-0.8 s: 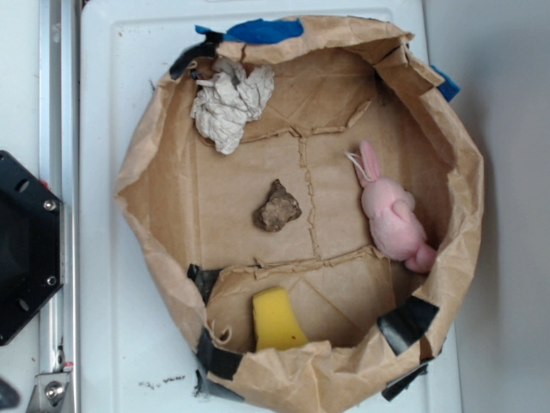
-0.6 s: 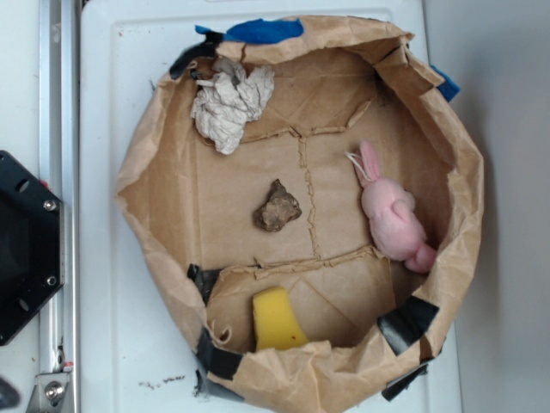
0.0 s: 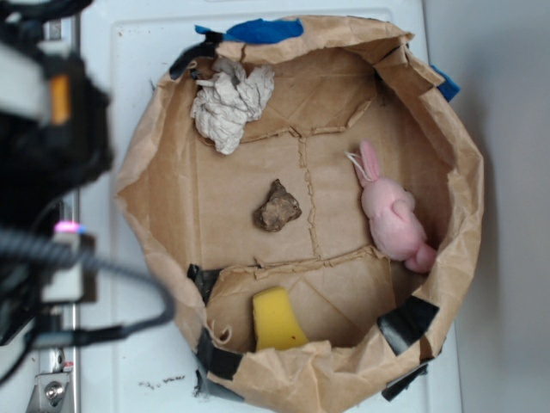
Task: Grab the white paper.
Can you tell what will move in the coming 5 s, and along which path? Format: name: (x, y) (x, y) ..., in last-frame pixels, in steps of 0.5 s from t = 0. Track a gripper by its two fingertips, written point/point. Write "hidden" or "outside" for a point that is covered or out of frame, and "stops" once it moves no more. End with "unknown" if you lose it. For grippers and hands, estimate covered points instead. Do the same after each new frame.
robot's right gripper: (70, 115)/(77, 255) (214, 107)/(180, 220) (255, 109)/(218, 211) (273, 100)/(243, 189) (260, 119)/(229, 193) (246, 107)/(213, 178) (239, 83)/(202, 154) (240, 74)/(202, 143) (252, 71)/(214, 139) (268, 88)/(233, 152) (258, 99)/(239, 142)

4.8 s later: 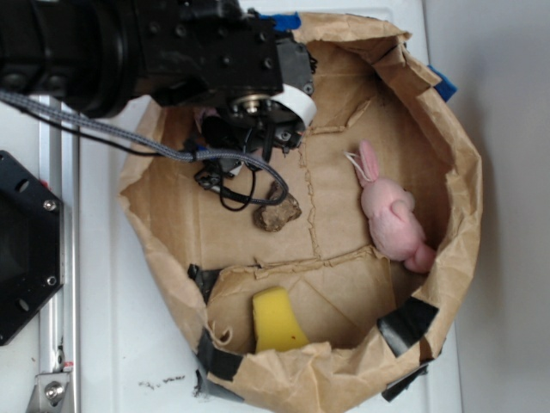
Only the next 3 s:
crumpled white paper: (230, 103) (230, 105) (230, 107) (245, 92) (250, 97) (238, 134) (227, 170)
robot's right gripper: (260, 96)/(236, 147) (255, 101)/(238, 139) (254, 105)/(240, 137) (280, 105)/(268, 136) (297, 93)/(286, 125) (285, 125)/(278, 159) (272, 175)/(274, 211)

